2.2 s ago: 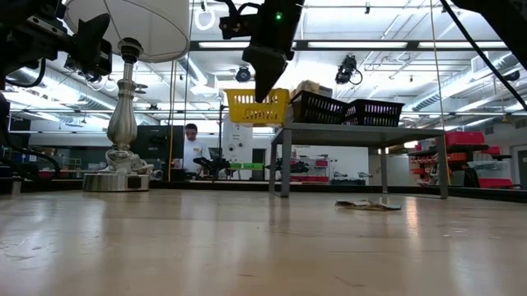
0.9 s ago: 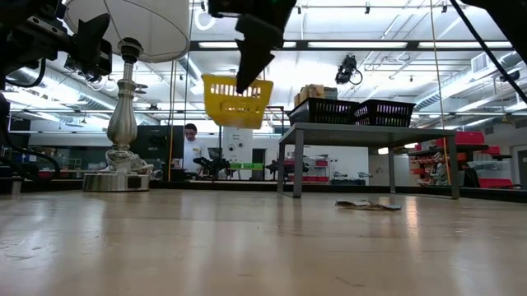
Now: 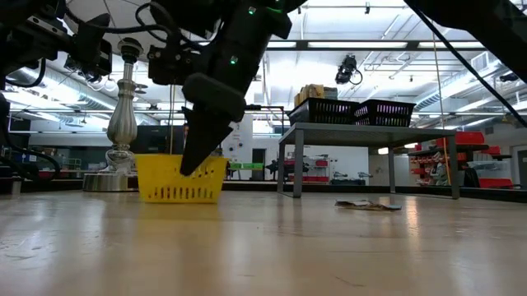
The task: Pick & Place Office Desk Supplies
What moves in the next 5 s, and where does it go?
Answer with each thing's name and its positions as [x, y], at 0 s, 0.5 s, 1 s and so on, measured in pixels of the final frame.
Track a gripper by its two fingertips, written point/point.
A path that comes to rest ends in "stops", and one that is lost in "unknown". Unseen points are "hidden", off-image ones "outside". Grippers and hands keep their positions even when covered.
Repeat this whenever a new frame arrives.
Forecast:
yellow plastic basket: [180, 178] [163, 175] [158, 175] [156, 175] [153, 176] [152, 176] [152, 176] [151, 176] [161, 170] [203, 141] [249, 116]
left gripper: [110, 15]/[108, 72] [110, 12]/[108, 72] [106, 31]/[100, 76] [94, 14]/[98, 63] [87, 17]/[103, 82] [97, 71]/[118, 117] [114, 141]/[137, 150] [129, 178]/[141, 171] [152, 176]/[155, 168] [199, 143]/[200, 137] [247, 117]/[246, 112]
right gripper: [184, 175]/[189, 169] [165, 178]/[171, 171] [159, 179]/[165, 172] [155, 172]/[165, 164] [154, 123]/[166, 113] outside outside outside [237, 119]/[258, 120] [381, 138]/[389, 136] [416, 108]/[423, 108]

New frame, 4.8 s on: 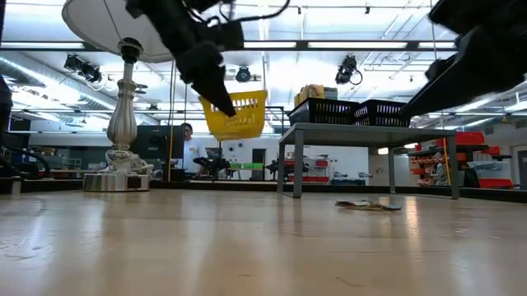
yellow plastic basket: [235, 115] [264, 117] [274, 112] [281, 113] [286, 102] [295, 108] [303, 111] [307, 111] stops
black basket with boxes: [324, 113] [324, 113] [329, 113] [332, 113] [337, 113] [345, 114] [352, 114] [357, 114] [359, 114] stops
black plastic basket: [383, 114] [383, 114] [385, 114] [388, 115] [390, 115] [397, 116] [404, 116] [408, 116] [411, 116] stops
left gripper: [233, 116]/[233, 111] [263, 119]/[261, 113] [273, 112]/[271, 107] [284, 114]/[282, 109] [288, 101]/[286, 97] [296, 107]/[294, 103] [303, 111]/[301, 106] [308, 111]/[306, 107] [313, 103]/[309, 98] [319, 83]/[309, 78] [324, 62]/[309, 57]
right gripper: [399, 114]/[406, 113] [435, 100]/[441, 102] [436, 99]/[442, 101] [436, 100]/[443, 102] [436, 100]/[443, 102] [439, 100]/[446, 102] stops

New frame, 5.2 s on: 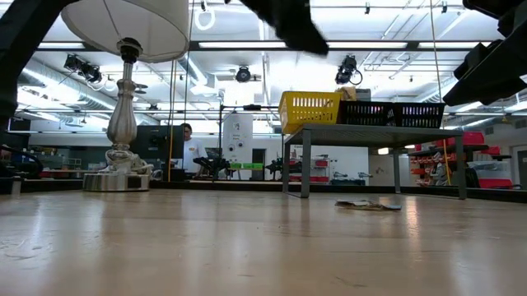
left gripper: [326, 54]/[310, 49] outside outside outside [137, 15]/[136, 57] [124, 46]/[138, 65] [150, 66]/[151, 77] [158, 77]/[166, 90] [153, 76]/[163, 90] [146, 66]/[158, 83] [137, 58]/[150, 79]
right gripper: [443, 100]/[450, 104] [442, 99]/[449, 102] [441, 97]/[448, 101] outside outside [465, 11]/[459, 66] [408, 44]/[425, 85] [392, 100]/[422, 121] [399, 98]/[424, 123] [414, 72]/[430, 106] [448, 36]/[454, 82]

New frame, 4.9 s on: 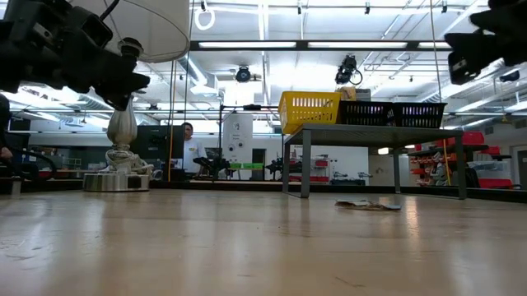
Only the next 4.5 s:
right gripper: [445, 36]/[453, 81] [460, 34]/[456, 88] [453, 46]/[455, 93] [445, 58]/[453, 98] stops

